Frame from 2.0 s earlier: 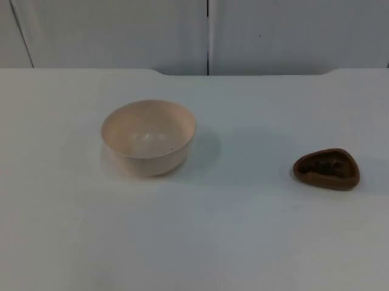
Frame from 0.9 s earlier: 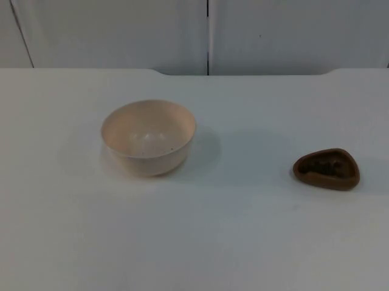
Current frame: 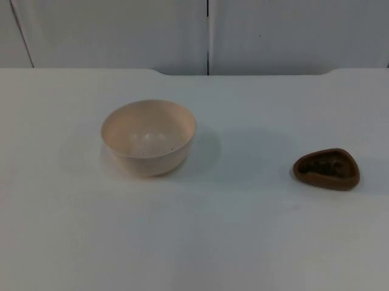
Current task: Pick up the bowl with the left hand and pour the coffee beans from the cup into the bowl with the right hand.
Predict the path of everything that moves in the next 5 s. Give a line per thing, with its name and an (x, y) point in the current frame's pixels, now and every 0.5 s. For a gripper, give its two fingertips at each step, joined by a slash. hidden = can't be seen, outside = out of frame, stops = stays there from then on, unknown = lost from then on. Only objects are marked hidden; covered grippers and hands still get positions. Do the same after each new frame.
robot's left gripper: outside outside outside outside outside (68, 46)/(125, 37) (77, 52)/(131, 48) (82, 84)/(133, 81) (81, 112)/(130, 108) (75, 121)/(123, 117) (82, 130)/(127, 125)

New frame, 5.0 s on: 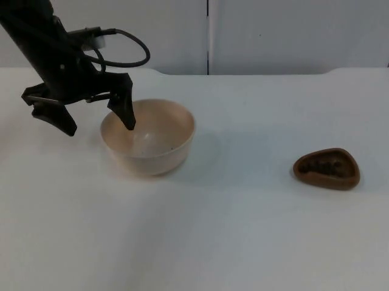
pale pink bowl: (149, 138) (149, 137) (151, 129) (157, 109) (163, 89) (178, 107) (197, 152) (217, 196) (217, 199) (216, 200) (215, 203)
robot's left gripper: (82, 130)/(127, 125) (86, 134)/(123, 130) (102, 131)/(111, 130) (111, 132)/(112, 132) (109, 85)/(109, 85) (133, 71)/(134, 70) (119, 139)/(120, 139) (165, 172)/(166, 172) (168, 172)/(169, 172) (167, 173)/(168, 173) (165, 176)/(165, 176)

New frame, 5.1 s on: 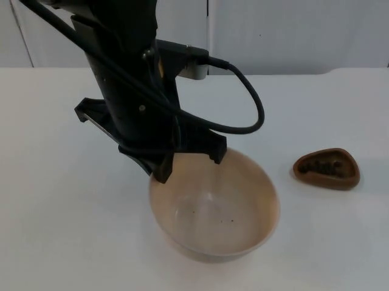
brown wooden cup: (328, 170) (328, 170) (328, 170) (328, 170) (328, 170) (328, 170) (328, 170) (328, 170) (328, 168) (329, 165) (330, 161)
robot's right gripper: outside outside outside outside (361, 96)/outside (353, 133)/outside (342, 154)/outside (337, 169)/(386, 168) (333, 172)/(378, 172) (344, 174)/(358, 174) (348, 166)/(356, 166)

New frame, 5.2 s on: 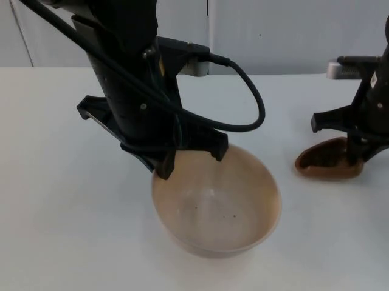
pale pink bowl: (216, 199) (216, 199) (216, 199) (216, 199) (216, 198) (222, 189) (219, 184) (217, 179) (214, 175) (204, 175) (204, 175)
brown wooden cup: (331, 159) (352, 120) (374, 80) (386, 58) (376, 76) (363, 78) (361, 74) (359, 71) (357, 68) (329, 93) (311, 98)
coffee beans: (322, 161) (343, 122) (365, 83) (376, 62) (360, 87) (345, 89) (342, 85) (339, 82) (337, 79) (308, 105) (290, 110)
robot's left gripper: (167, 172)/(168, 172) (167, 172)/(168, 172) (167, 172)/(168, 172) (167, 172)/(168, 172) (167, 172)/(168, 172) (170, 169)/(171, 169) (175, 164)/(176, 164) (173, 163)/(174, 163) (161, 162)/(162, 162) (152, 161)/(153, 161) (152, 161)/(153, 161)
robot's right gripper: (351, 158)/(358, 158) (369, 108)/(377, 107) outside outside outside outside outside (387, 60)/outside (387, 60)/outside (346, 86)/(356, 83) (329, 85)/(339, 81)

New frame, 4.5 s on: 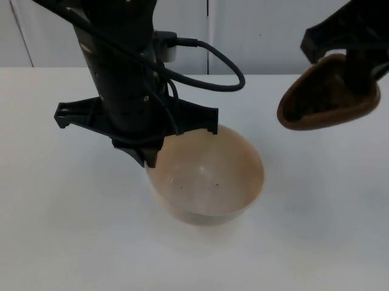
brown wooden cup: (329, 93) (311, 98) (295, 72) (284, 47) (289, 33) (286, 26) (282, 24) (281, 26) (280, 28) (281, 27) (284, 24)
coffee beans: (308, 105) (290, 110) (275, 88) (265, 66) (271, 54) (267, 49) (258, 69) (248, 106) (238, 143) (224, 172) (209, 196)
robot's right gripper: (346, 86)/(356, 83) (329, 85)/(339, 81) (306, 47)/(316, 42) (297, 23)/(305, 15) (301, 9)/outside outside outside outside (281, 8)/outside (284, 2)/outside (284, 1)/outside

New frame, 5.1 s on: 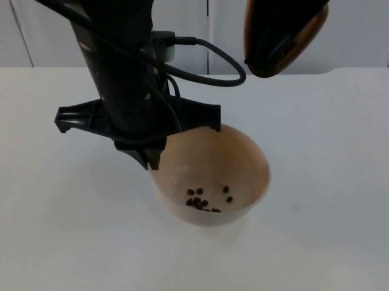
pale pink bowl: (209, 173) (209, 175) (209, 176) (208, 176) (208, 176) (204, 182) (199, 186) (178, 193) (168, 193) stops
brown wooden cup: (285, 24) (276, 42) (281, 53) (298, 52) (298, 50) (300, 54) (342, 81) (358, 110) (353, 144) (342, 165) (339, 182)
coffee beans: (205, 201) (205, 203) (205, 204) (205, 204) (205, 204) (200, 209) (194, 213) (179, 218) (172, 217) stops
robot's left gripper: (155, 164)/(156, 164) (155, 165)/(156, 165) (154, 165)/(155, 165) (154, 165)/(155, 165) (154, 165)/(155, 165) (150, 169)/(151, 169) (145, 170)/(146, 170) (128, 175)/(128, 175) (116, 188)/(116, 188) (116, 195)/(117, 195) (119, 192)/(119, 192)
robot's right gripper: (284, 1)/outside (277, 10)/outside (291, 33)/(299, 25) (317, 41)/(325, 37) (316, 44)/(324, 42) (318, 48)/(326, 46) (362, 77)/(370, 76) outside (374, 144)/(382, 144) (361, 165)/(369, 165) (361, 184)/(368, 184)

